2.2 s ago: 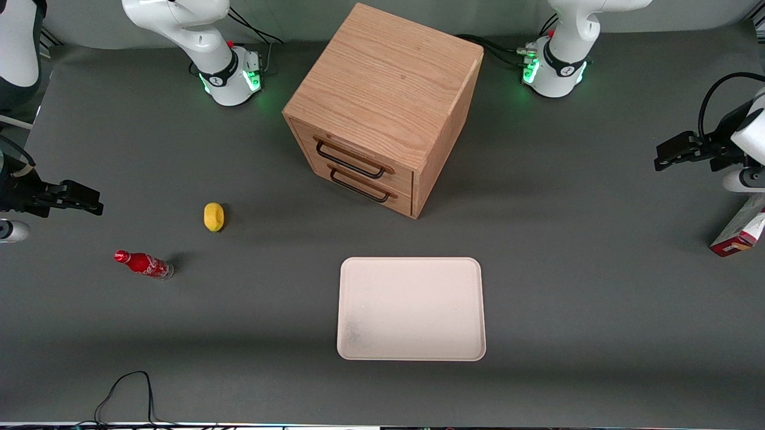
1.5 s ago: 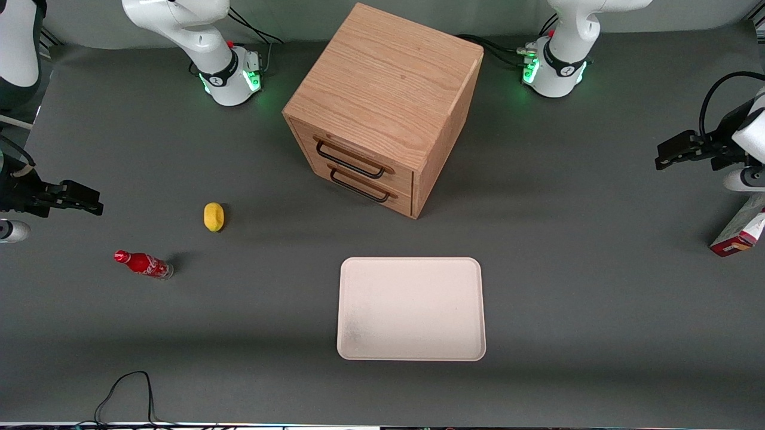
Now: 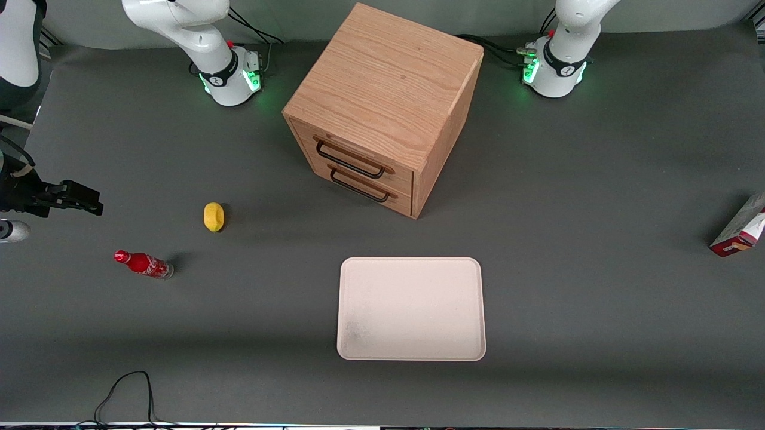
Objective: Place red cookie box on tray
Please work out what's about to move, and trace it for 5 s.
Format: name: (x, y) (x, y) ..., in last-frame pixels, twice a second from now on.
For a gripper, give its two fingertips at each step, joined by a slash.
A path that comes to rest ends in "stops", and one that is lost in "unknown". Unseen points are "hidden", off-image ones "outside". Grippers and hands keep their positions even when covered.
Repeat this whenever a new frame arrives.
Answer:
red cookie box: (747, 225) (747, 225) (747, 225) (747, 225) (747, 225) (751, 225) (754, 225) (760, 231) hidden hidden (760, 199)
gripper: outside outside outside (750, 190)/outside (749, 192)/outside (751, 200)/outside (761, 210)/(763, 211) outside outside outside outside

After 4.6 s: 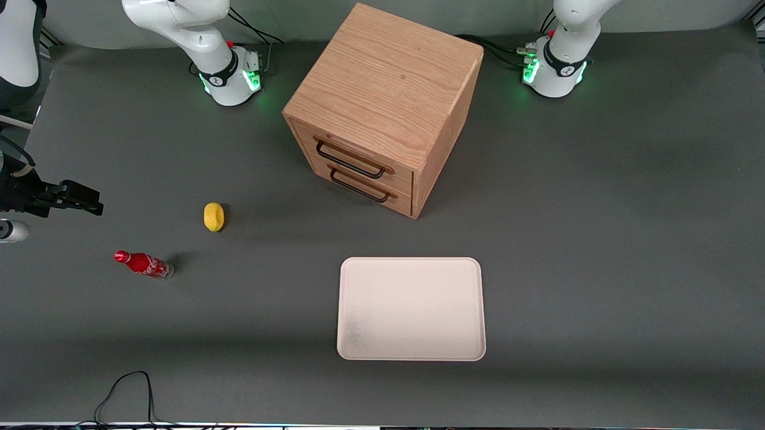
red cookie box: hidden (759, 200) (627, 211) (532, 230) (493, 260) (479, 282) (470, 295) stops
gripper: outside outside (624, 199)/(625, 199) (526, 224)/(527, 224) (494, 249)/(495, 249) (476, 283)/(477, 283) (468, 290)/(469, 290) (460, 293)/(470, 293) (451, 285)/(487, 286) (496, 210)/(544, 210) (575, 166)/(628, 163)

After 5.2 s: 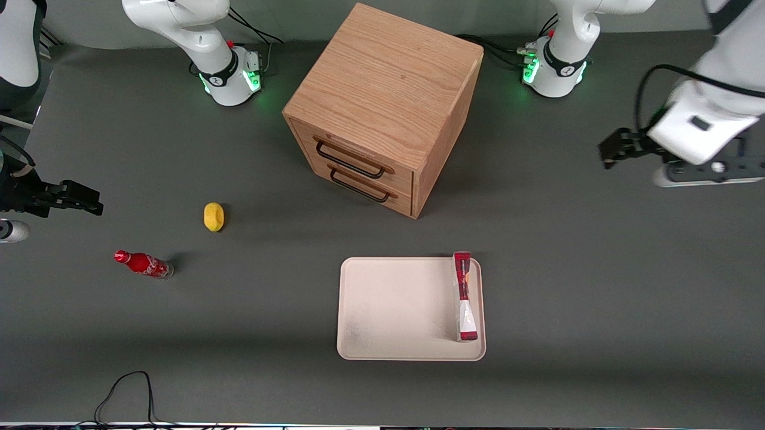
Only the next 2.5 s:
gripper: (607, 165)/(660, 161) (664, 180)/(717, 178) (666, 195)/(718, 193) (660, 190)/(712, 188) (663, 177)/(717, 176) (664, 177)/(718, 176)

